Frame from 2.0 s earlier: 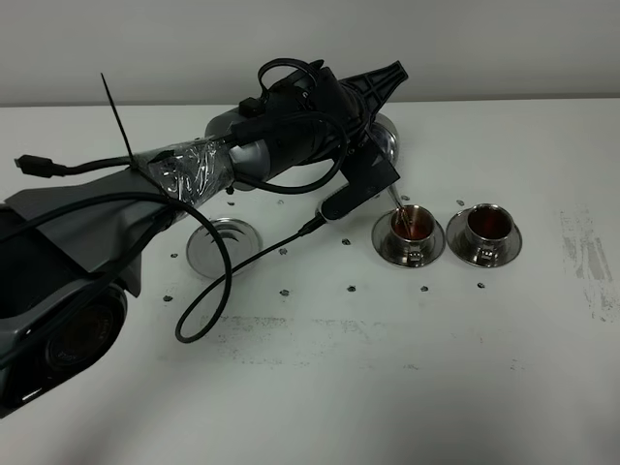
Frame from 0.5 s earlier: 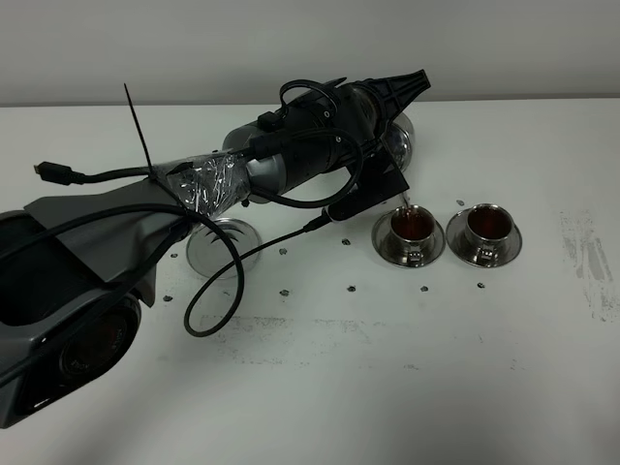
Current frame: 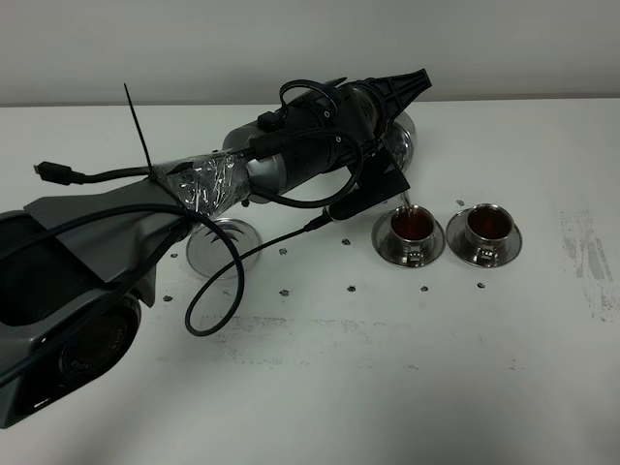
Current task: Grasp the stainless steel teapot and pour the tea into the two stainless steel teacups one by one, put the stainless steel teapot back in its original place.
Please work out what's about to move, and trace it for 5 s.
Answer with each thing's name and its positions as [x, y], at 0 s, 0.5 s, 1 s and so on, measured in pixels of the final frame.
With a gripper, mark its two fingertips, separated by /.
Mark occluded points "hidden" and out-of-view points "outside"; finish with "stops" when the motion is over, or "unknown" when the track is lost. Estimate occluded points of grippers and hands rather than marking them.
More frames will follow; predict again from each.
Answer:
stainless steel teapot: [382, 146] [384, 145] [374, 138] [366, 159] [366, 239] [376, 280] [357, 276] [277, 204] [207, 190] [217, 216] [220, 227]
black robot gripper: [360, 122]/[354, 129] [360, 123]/[353, 130] [340, 125]/[335, 133] [324, 154]/[320, 164] [321, 241]/[320, 252] [331, 286]/[331, 297] [314, 287]/[317, 297] [238, 224]/[246, 232] [170, 216]/[179, 222] [180, 240]/[189, 246] [184, 249]/[193, 255]

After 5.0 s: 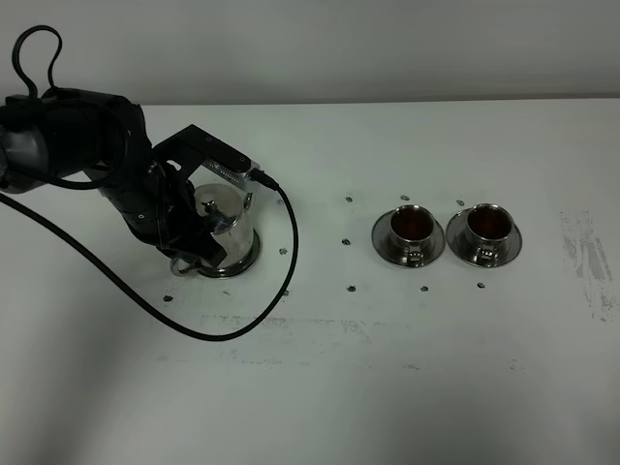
black robot gripper: [184, 250]/[194, 256] [184, 252]/[195, 258] [179, 250]/[197, 259] [165, 237]/[190, 248] [133, 202]/[157, 212] [112, 179]/[136, 190] outside outside outside outside outside

